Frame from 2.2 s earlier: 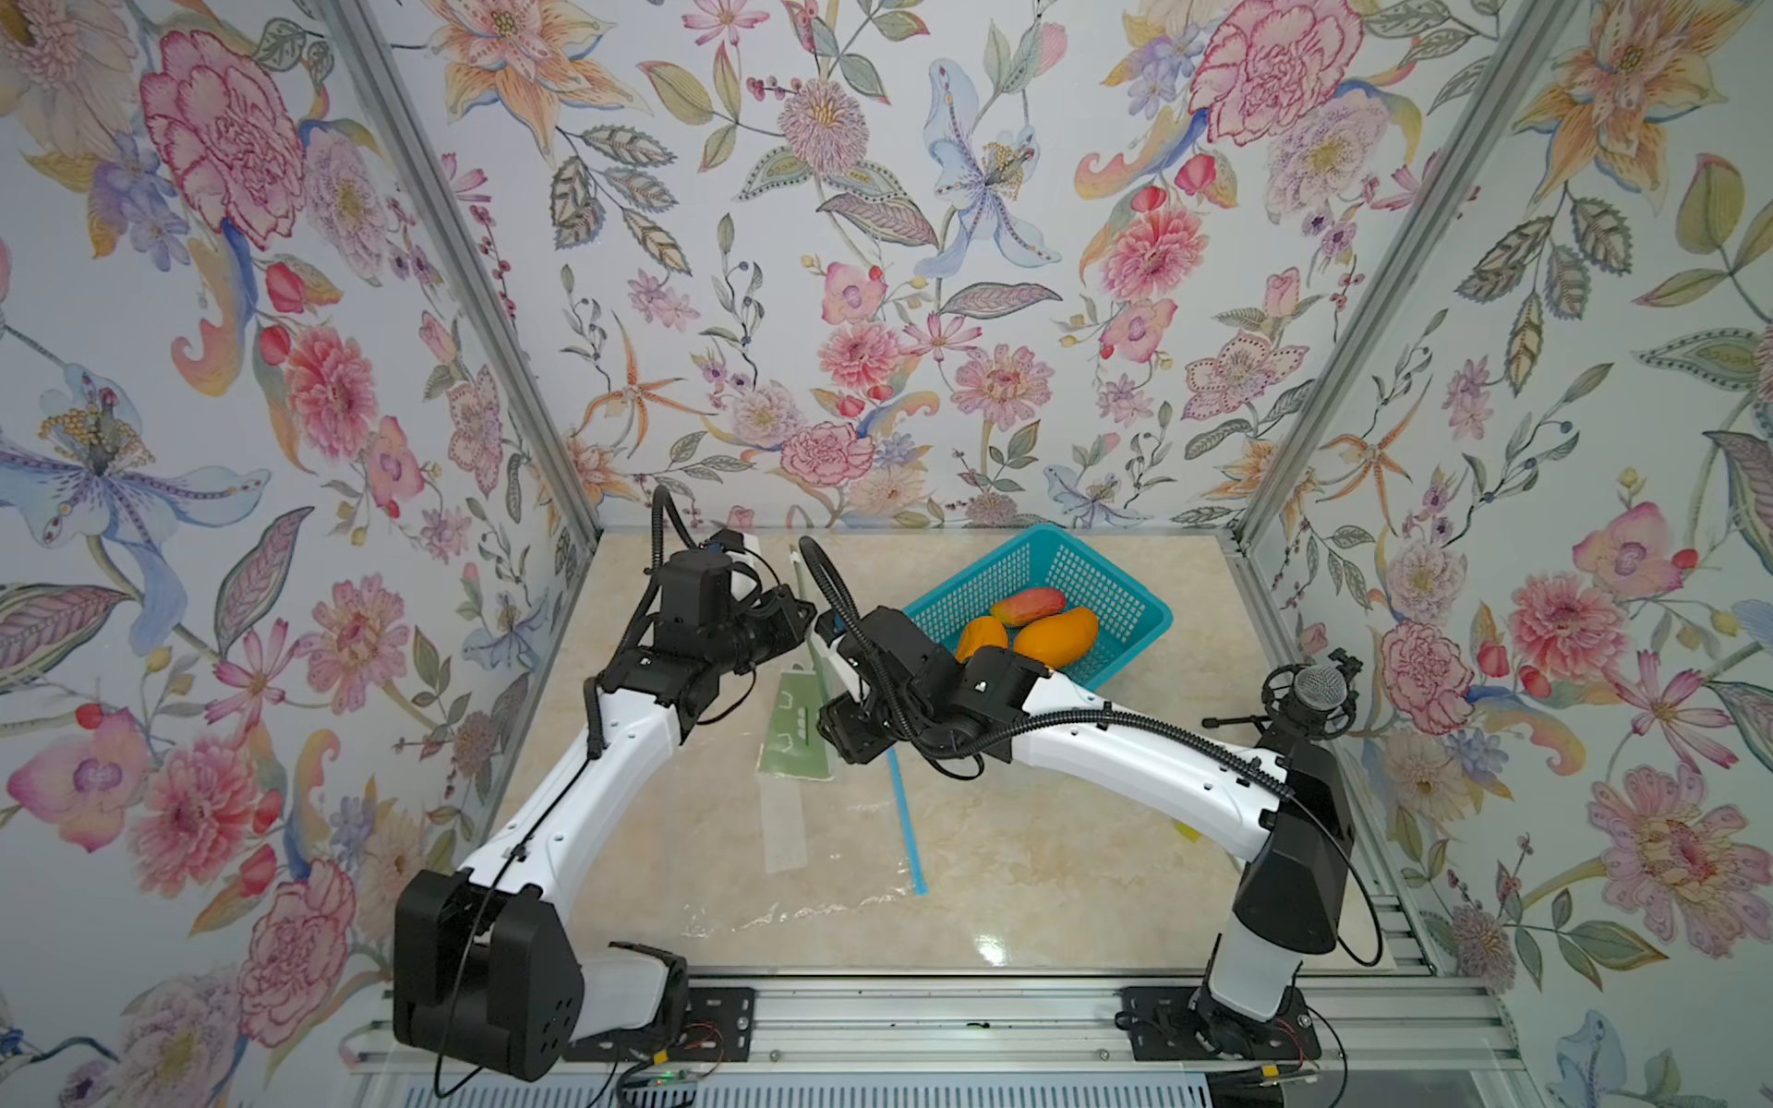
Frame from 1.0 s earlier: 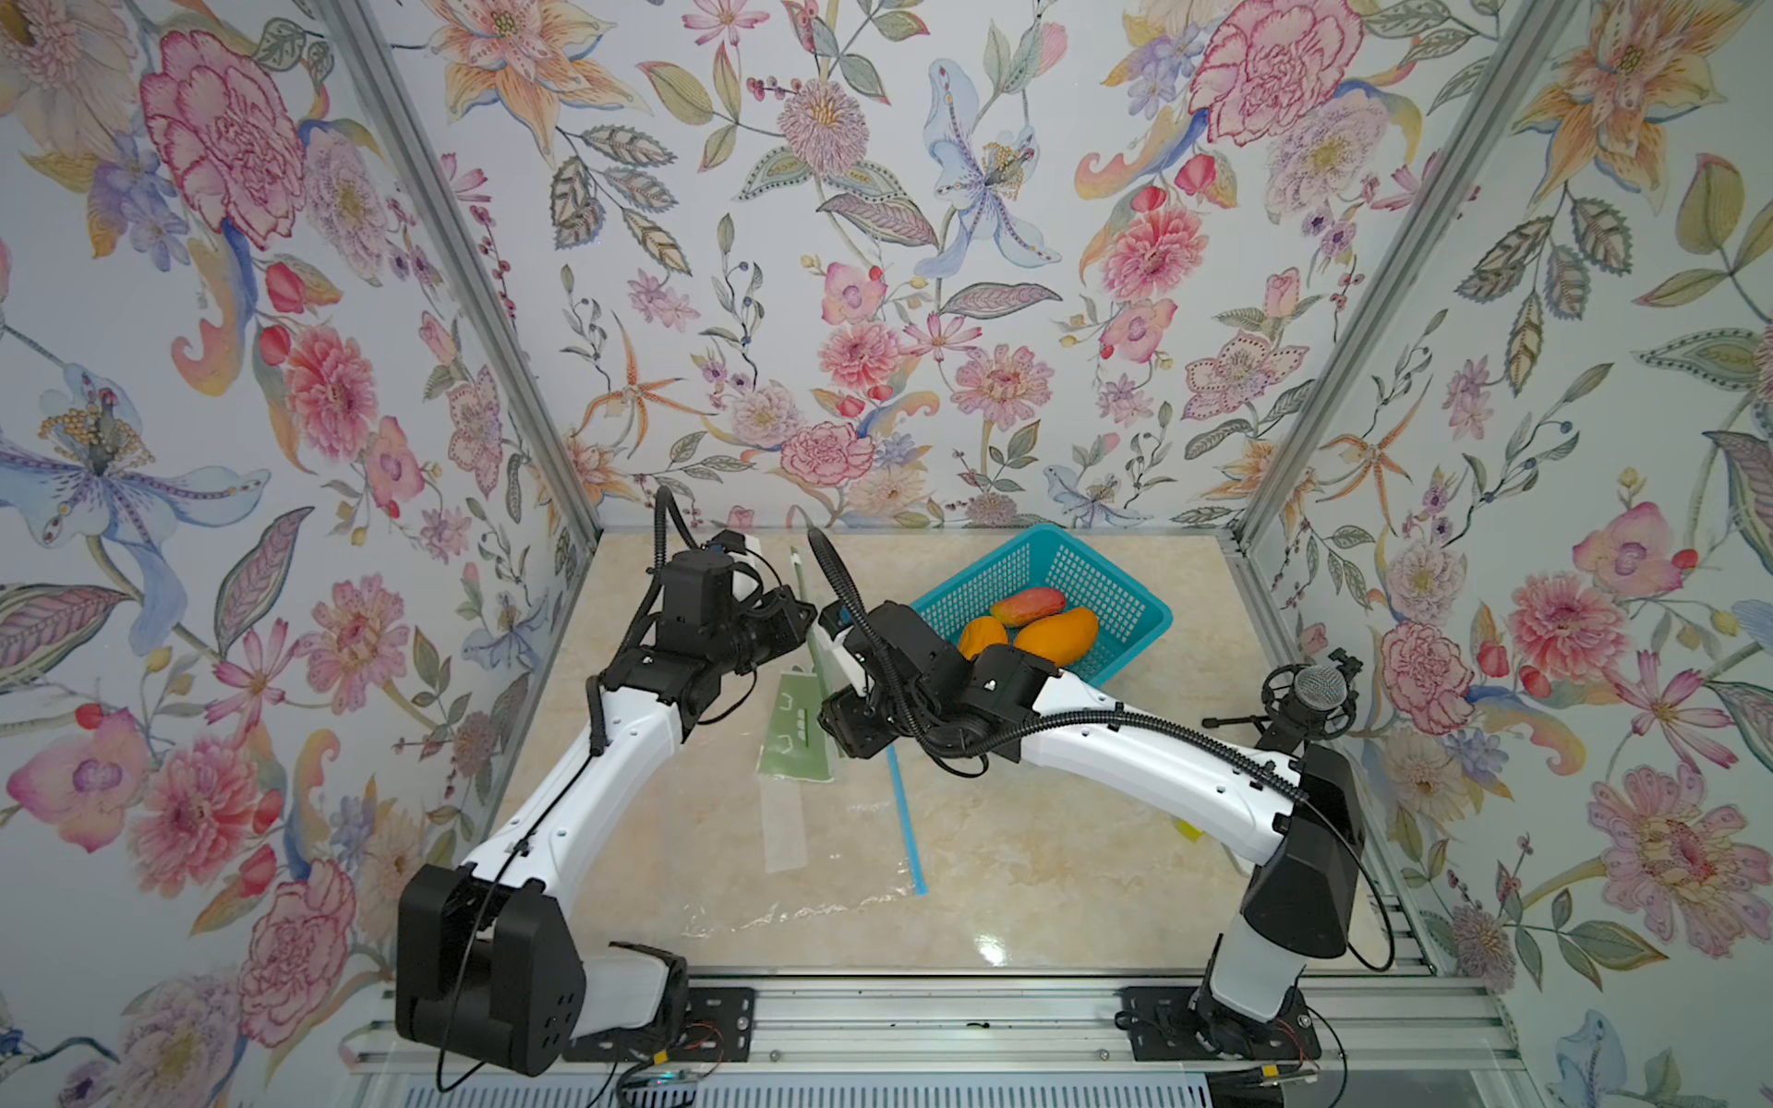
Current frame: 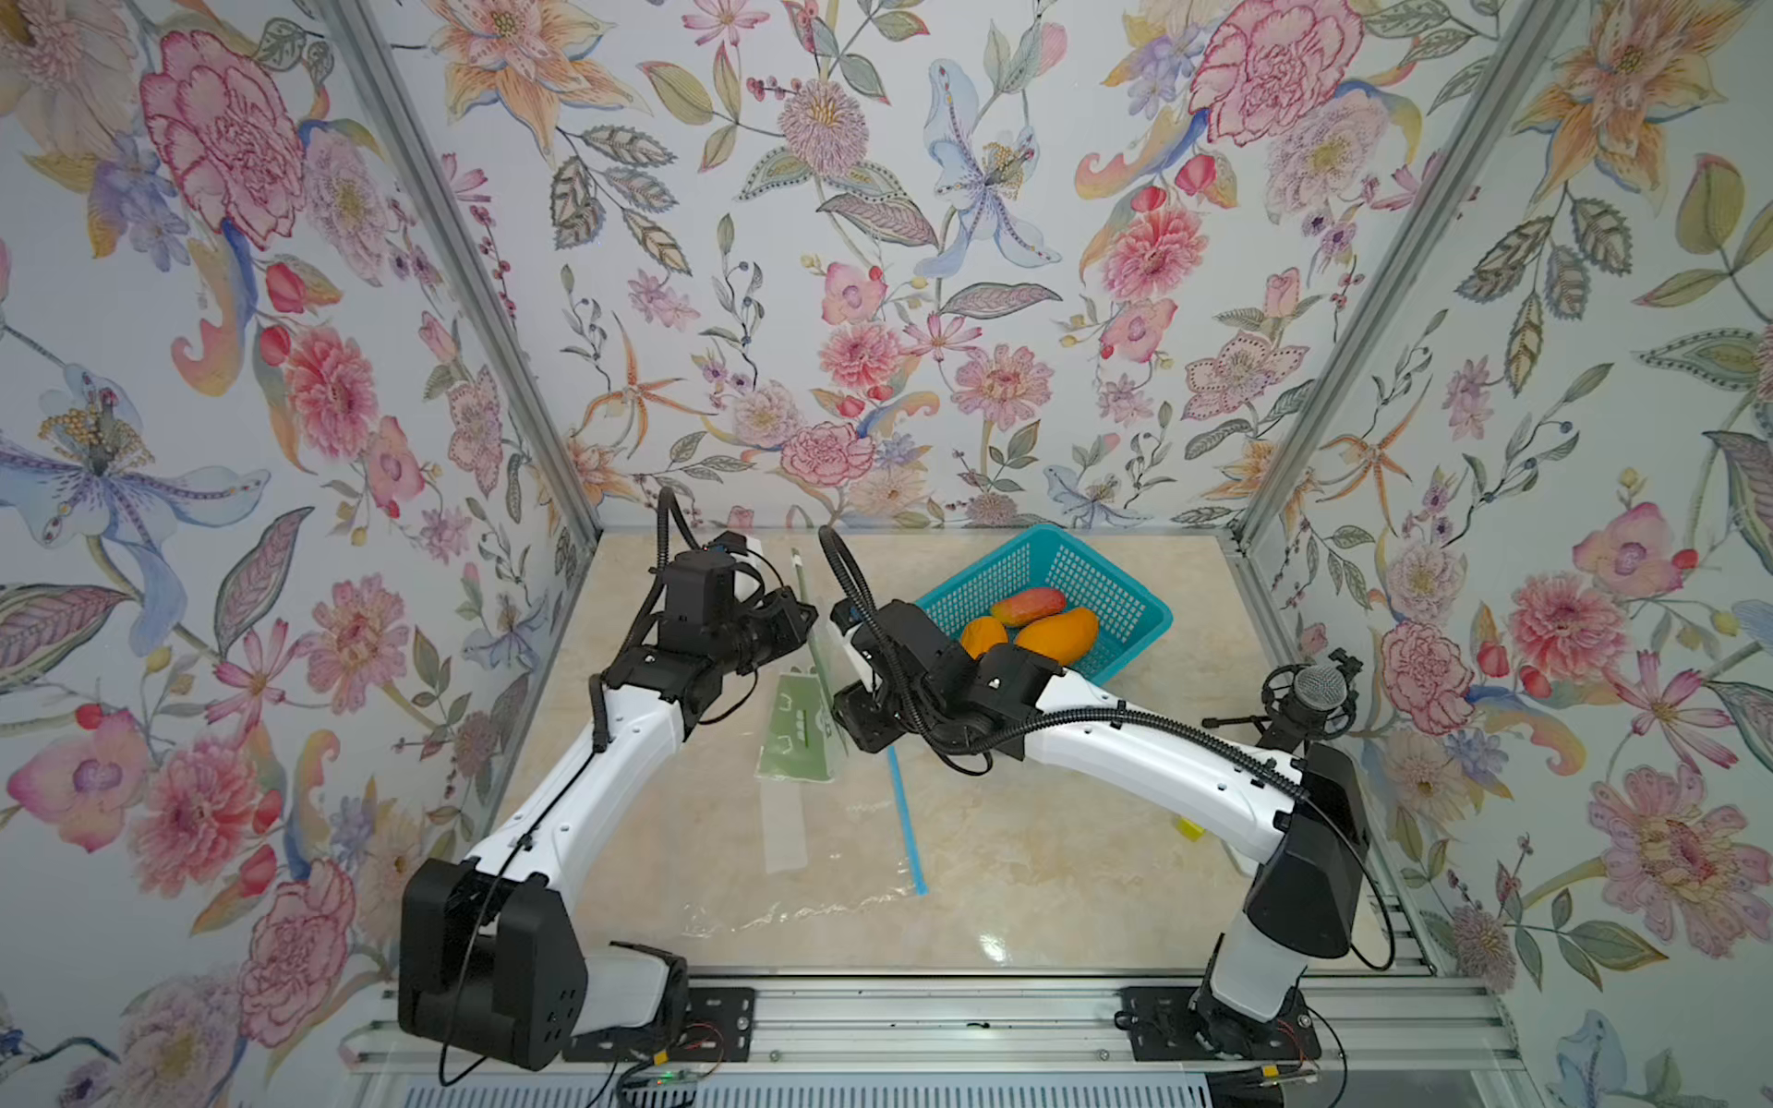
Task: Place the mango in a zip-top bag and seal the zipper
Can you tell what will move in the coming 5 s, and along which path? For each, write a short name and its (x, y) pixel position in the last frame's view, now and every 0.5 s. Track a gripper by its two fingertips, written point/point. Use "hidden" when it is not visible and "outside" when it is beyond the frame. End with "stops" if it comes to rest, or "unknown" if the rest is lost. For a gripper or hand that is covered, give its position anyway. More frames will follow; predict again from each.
robot's left gripper: (816, 613)/(816, 612) (816, 613)/(816, 612) (816, 613)/(816, 612) (816, 612)/(817, 612) (814, 613)/(815, 613) (813, 612)/(814, 612) (809, 616)/(810, 616) (809, 616)/(810, 615) (806, 620)/(806, 619) (805, 623)/(806, 623) (756, 628)/(784, 603)
robot's right gripper: (835, 711)/(869, 690) (840, 710)/(872, 691) (831, 718)/(859, 700) (829, 707)/(853, 694) (825, 704)/(843, 696) (831, 709)/(848, 701) (823, 704)/(837, 699) (819, 706)/(831, 702) (810, 716)/(825, 711) (804, 707)/(813, 704) (833, 704)/(835, 704)

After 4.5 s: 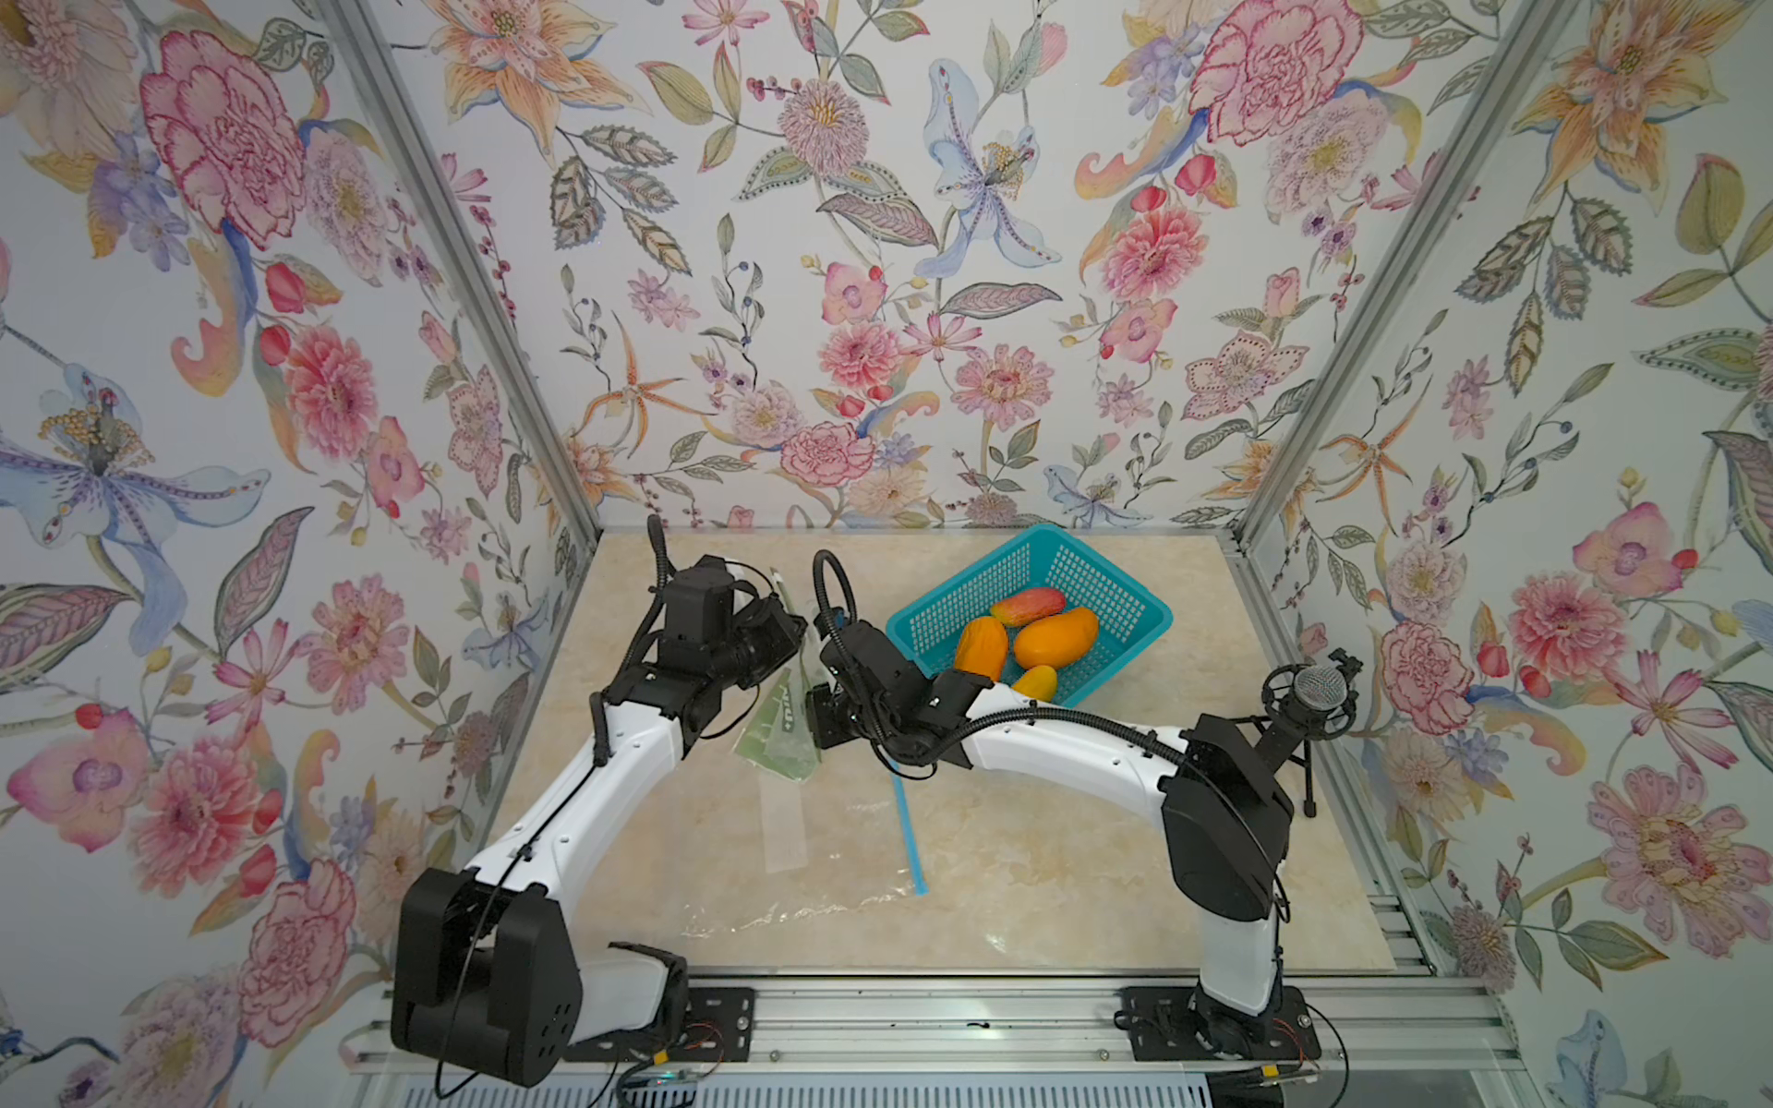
zip-top bag with green print: (790, 692) (805, 694) (812, 690) (813, 684) (817, 684) (828, 684) stops
robot's left gripper: (805, 623)/(806, 623) (756, 628)/(784, 603) (808, 673)/(840, 659) (824, 666)/(850, 658) (834, 664)/(834, 664) (736, 640)/(737, 640) (809, 638)/(849, 632) (829, 614)/(879, 608) (852, 627)/(878, 623) (860, 622)/(860, 622) (809, 618)/(810, 618)
robot's right gripper: (804, 707)/(813, 704) (833, 704)/(835, 704) (836, 671)/(837, 670) (838, 671)/(839, 671) (836, 670)/(837, 670) (866, 678)/(868, 678) (856, 659)/(857, 659) (854, 658)/(855, 658) (853, 658)/(855, 658) (858, 663)/(859, 663) (884, 667)/(885, 668)

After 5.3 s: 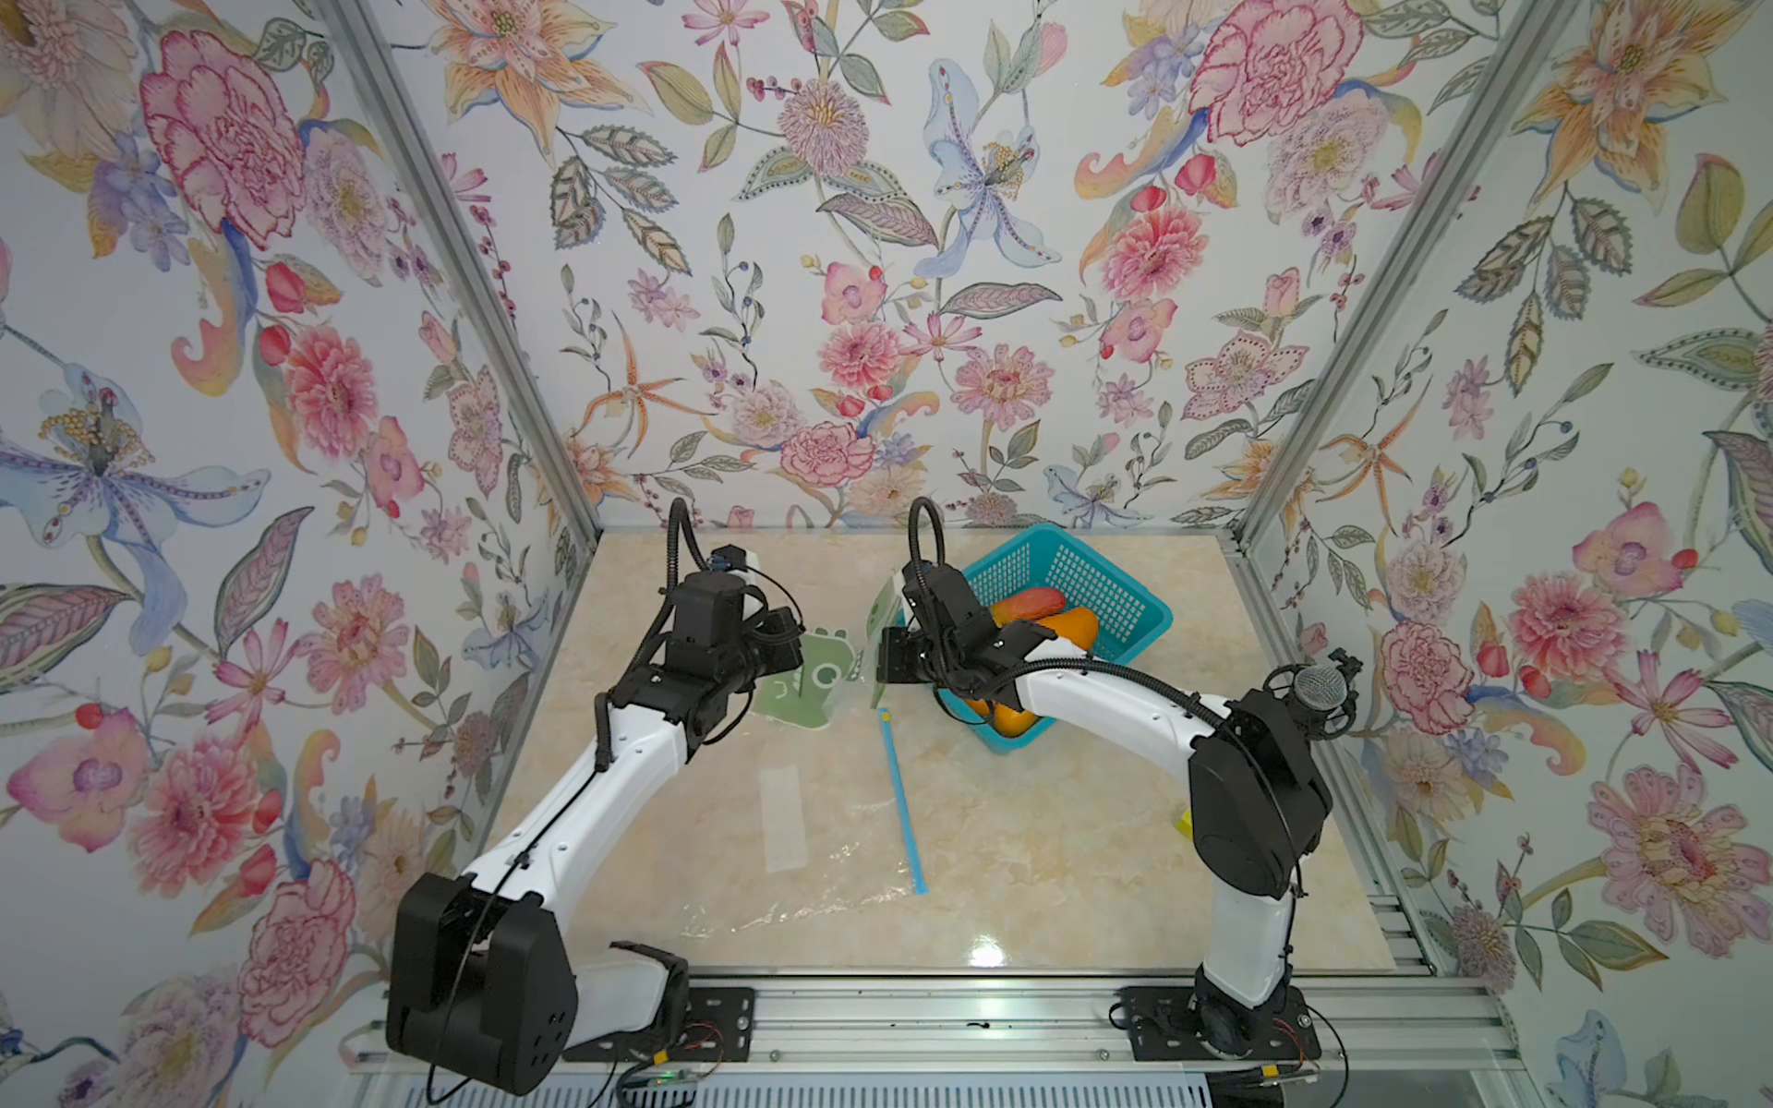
zip-top bag with green print: (831, 662) (833, 660) (836, 657) (837, 655) (828, 645) (813, 613) (781, 615) (776, 630) stops
robot's left gripper: (795, 625)/(796, 625) (832, 639)/(878, 634) (852, 642)/(893, 640) (853, 649)/(880, 647) (865, 647)/(866, 647) (803, 599)/(804, 598) (766, 599)/(767, 598) (782, 611)/(783, 611) stops
robot's right gripper: (878, 655)/(879, 655) (875, 669)/(876, 669) (871, 665)/(871, 666) (872, 664)/(873, 664) (869, 660)/(871, 660) (882, 641)/(884, 641) (852, 627)/(877, 628) (800, 604)/(835, 602) (876, 610)/(906, 612) (842, 615)/(881, 611) (966, 635)/(1009, 641)

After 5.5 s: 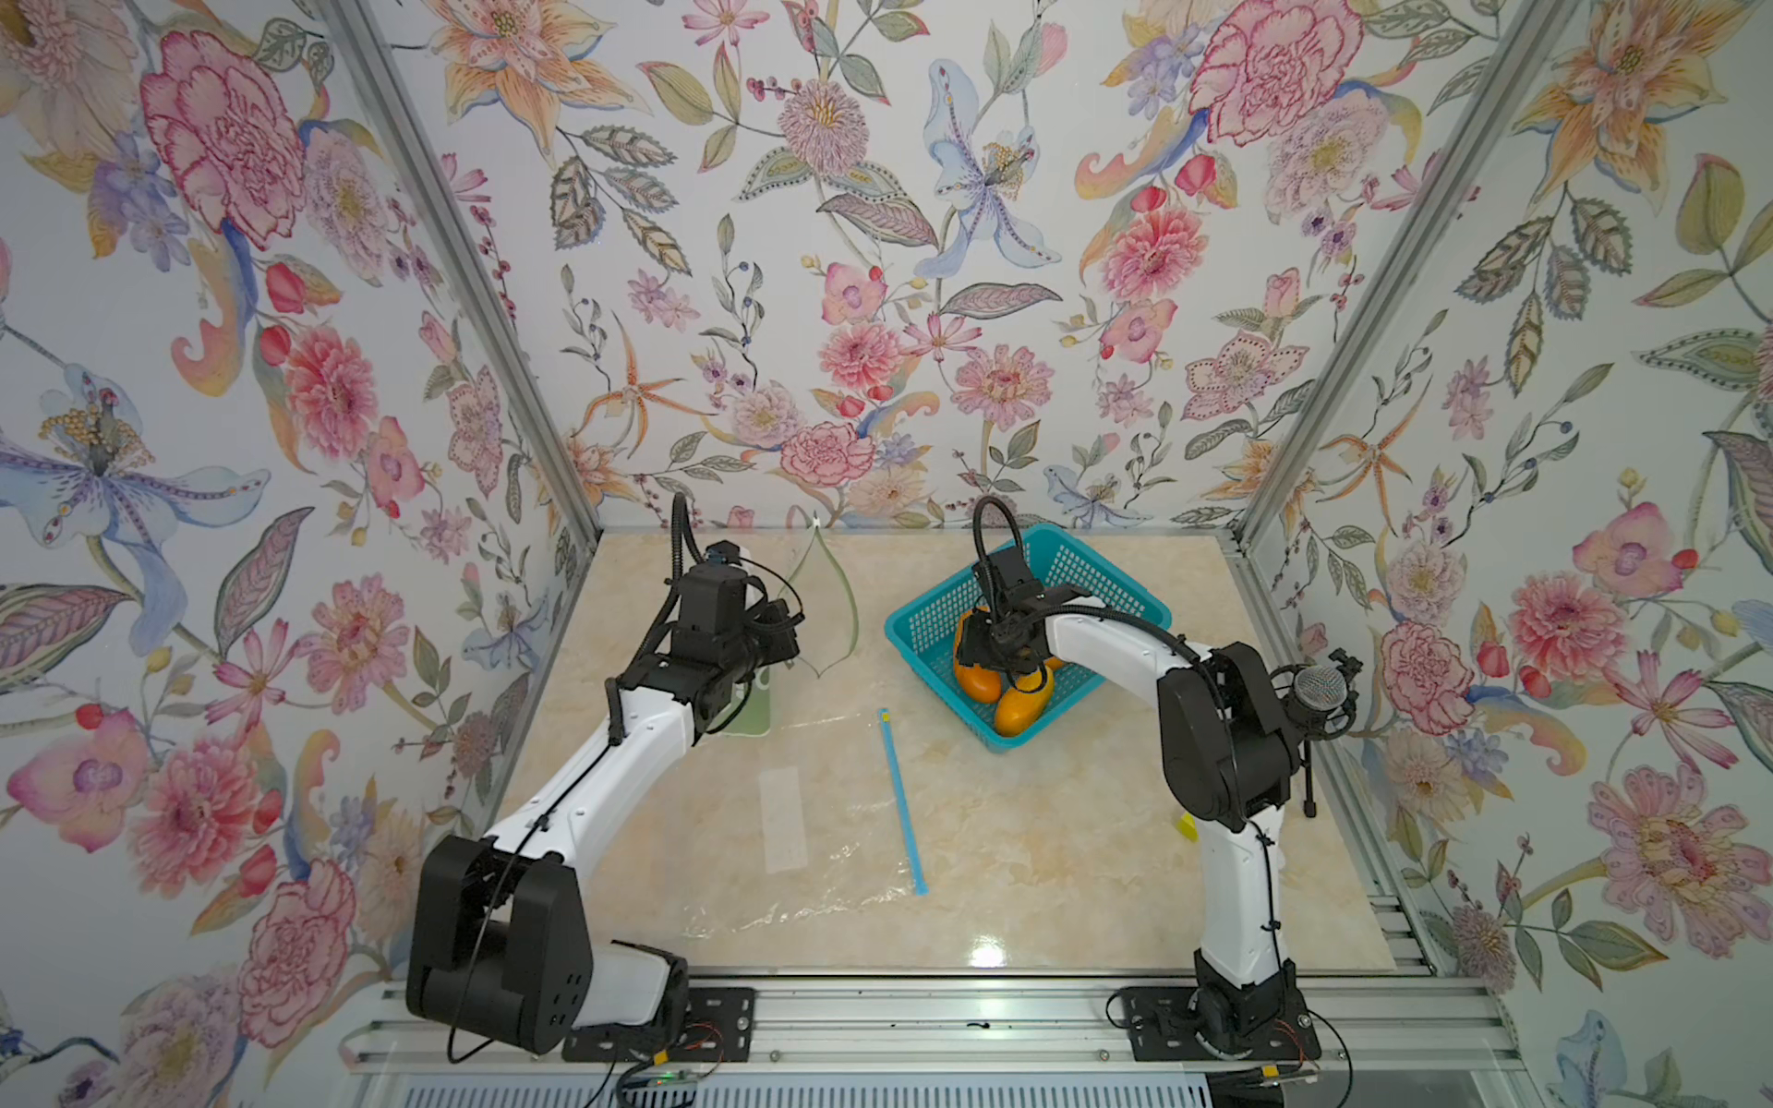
orange mango: (978, 659) (963, 626) (891, 622) (820, 618) (785, 659) stops
large orange mango: (1055, 645) (1055, 648) (1055, 644) (1055, 640) (1053, 640) (1056, 645) (1060, 645) (1054, 606) (945, 582) (851, 614) (838, 635)
robot's right gripper: (962, 653)/(997, 659) (947, 609)/(977, 613) (809, 587)/(836, 587) (807, 626)/(849, 620) (929, 571)/(973, 577) (1034, 635)/(1081, 652) (1026, 631)/(1075, 652) (1036, 623)/(1069, 637) (944, 583)/(974, 594) (832, 633)/(853, 646) (839, 657)/(864, 674)

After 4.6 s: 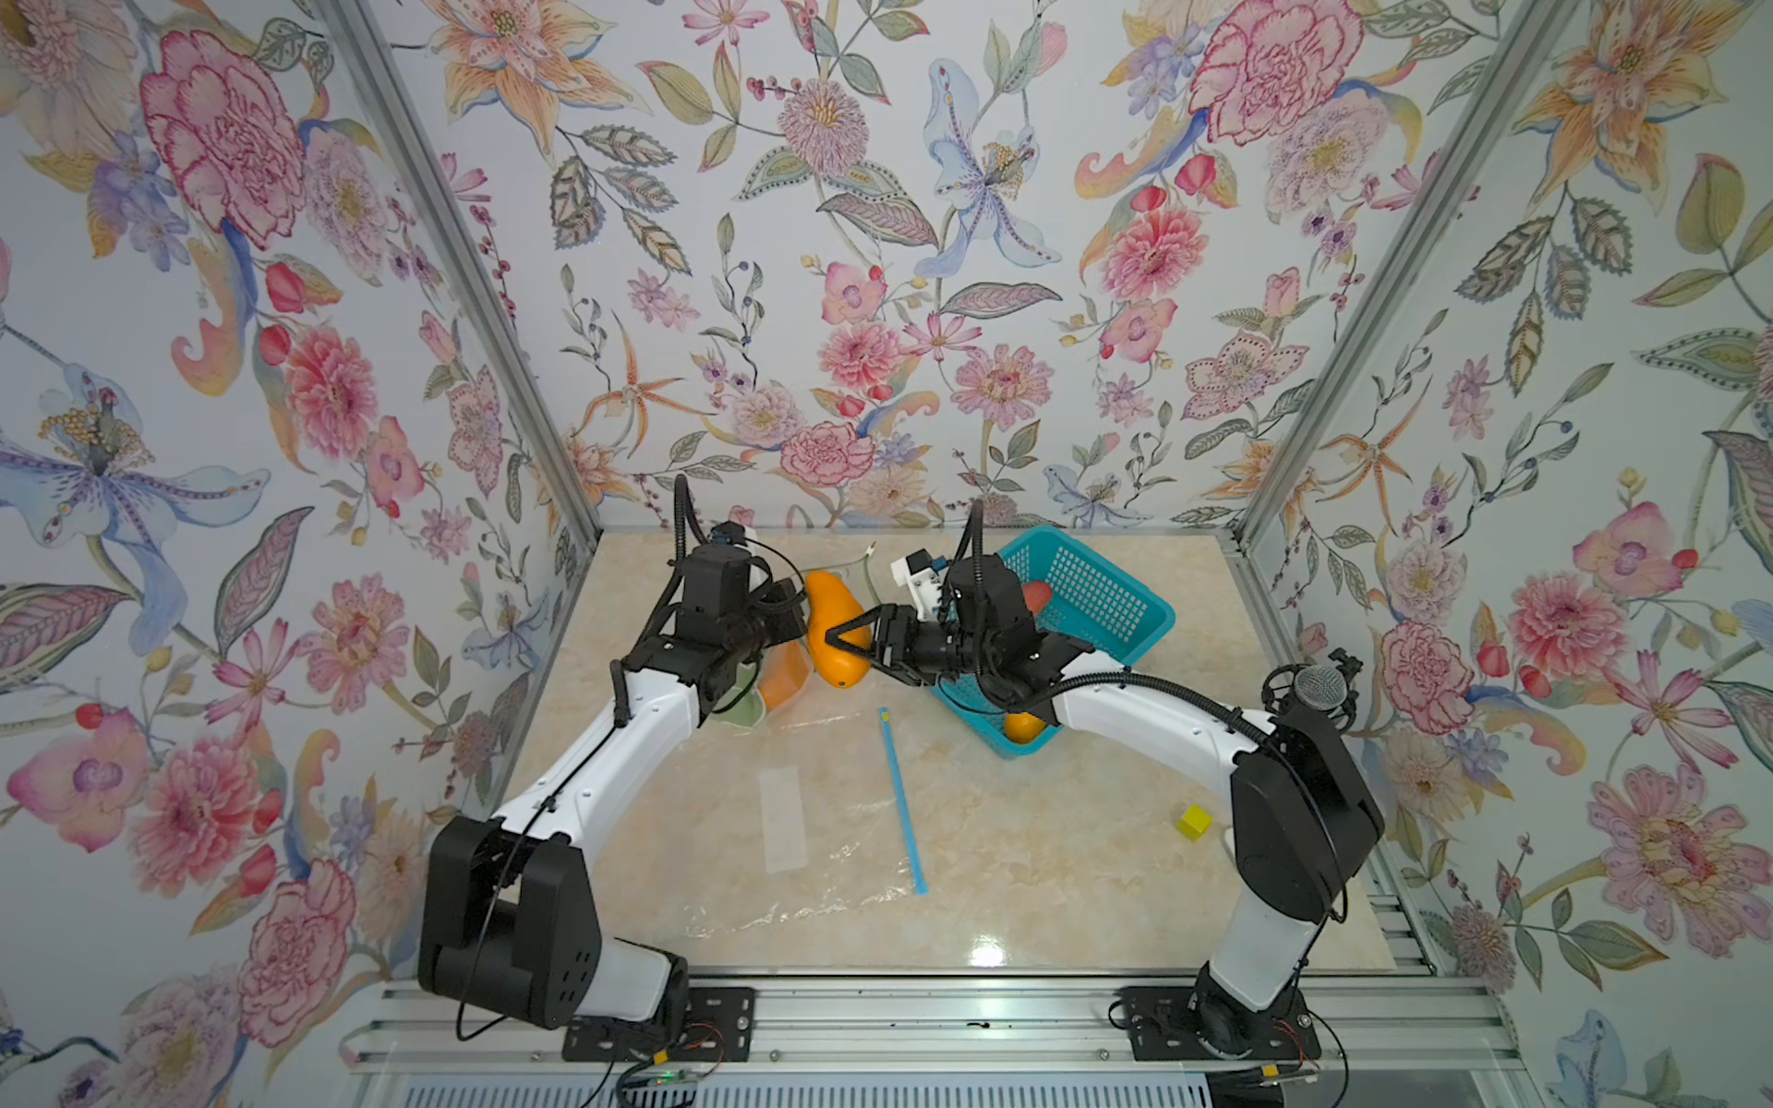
zip-top bag with green print: (801, 643) (801, 643) (804, 654) (809, 659) (811, 659) (816, 642) (866, 645) (907, 660) (935, 677) stops
orange mango: (779, 668) (773, 669) (778, 681) (770, 679) (772, 679) (800, 670) (851, 675) (874, 708) (889, 737) (907, 741) (910, 738)
large orange mango: (834, 626) (839, 637) (834, 635) (831, 676) (833, 676) (836, 647) (860, 656) (895, 694) (931, 730) stops
robot's left gripper: (797, 599)/(798, 599) (799, 606)/(800, 606) (806, 617)/(806, 617) (807, 618)/(807, 618) (809, 618)/(809, 617) (808, 597)/(809, 596) (773, 571)/(798, 564) (744, 552)/(785, 555) (801, 599)/(836, 661) (857, 638)/(869, 665) (864, 619)/(873, 638)
robot's right gripper: (832, 639)/(853, 654) (832, 641)/(858, 659) (831, 615)/(875, 634) (869, 635)/(913, 646) (866, 664)/(903, 671) (866, 625)/(868, 625) (911, 564)/(913, 563) (898, 576)/(899, 574) (918, 606)/(918, 605) stops

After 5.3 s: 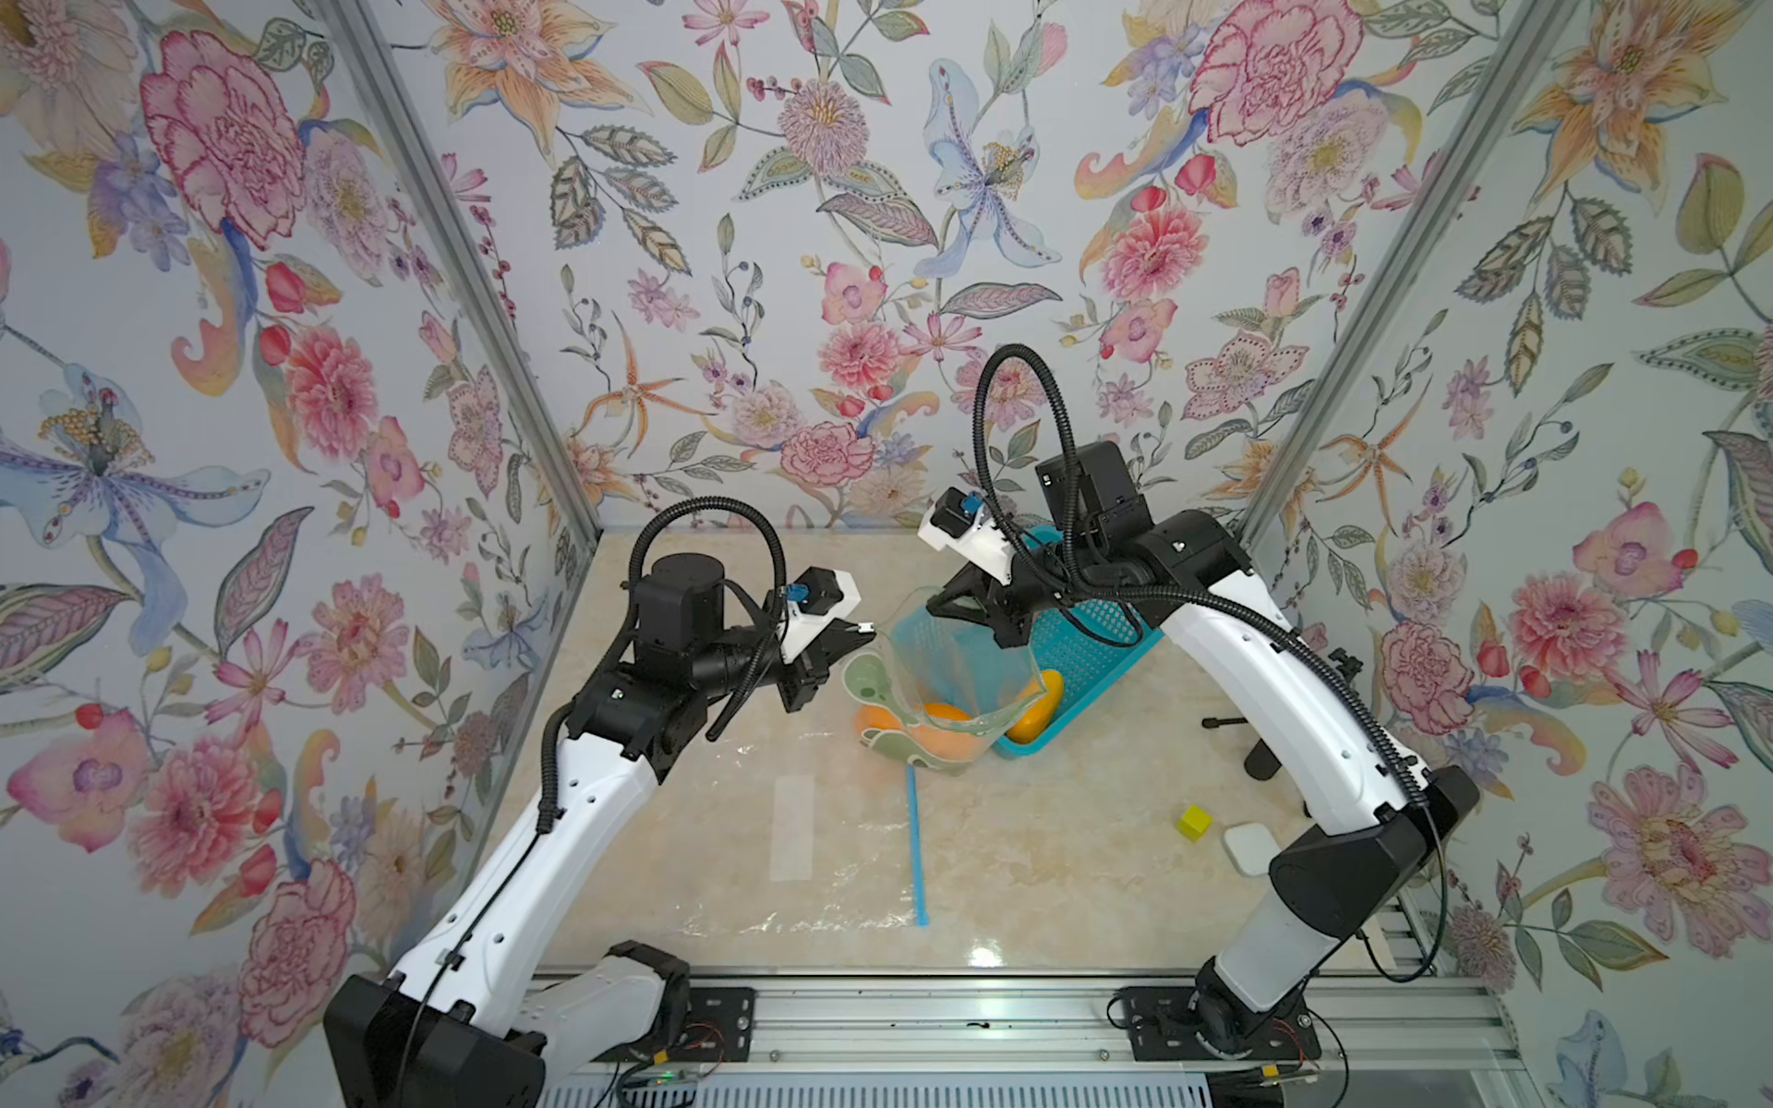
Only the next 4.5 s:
zip-top bag with green print: (942, 684) (920, 700) (919, 706) (910, 706) (905, 706) (904, 704) (899, 702) (892, 700) (878, 698) (868, 684)
orange mango: (911, 737) (882, 743) (877, 745) (869, 745) (863, 745) (860, 745) (854, 744) (846, 743) (834, 742) (824, 738)
large orange mango: (942, 726) (909, 737) (907, 742) (898, 742) (893, 742) (894, 740) (891, 738) (884, 734) (873, 731) (865, 717)
robot's left gripper: (874, 635)/(874, 636) (863, 620)/(863, 621) (861, 614)/(861, 614) (861, 613)/(861, 613) (857, 611)/(858, 611) (857, 609)/(857, 609) (856, 607)/(856, 608) (854, 601)/(854, 601) (854, 601)/(855, 601) (838, 587)/(838, 588)
robot's right gripper: (929, 608)/(929, 607) (891, 653)/(901, 603) (877, 616)/(886, 580) (856, 615)/(862, 588) (847, 616)/(850, 601) (844, 612)/(847, 600) (847, 605)/(848, 599) (858, 599)/(858, 595) (868, 599)/(870, 595) (887, 593)/(895, 567)

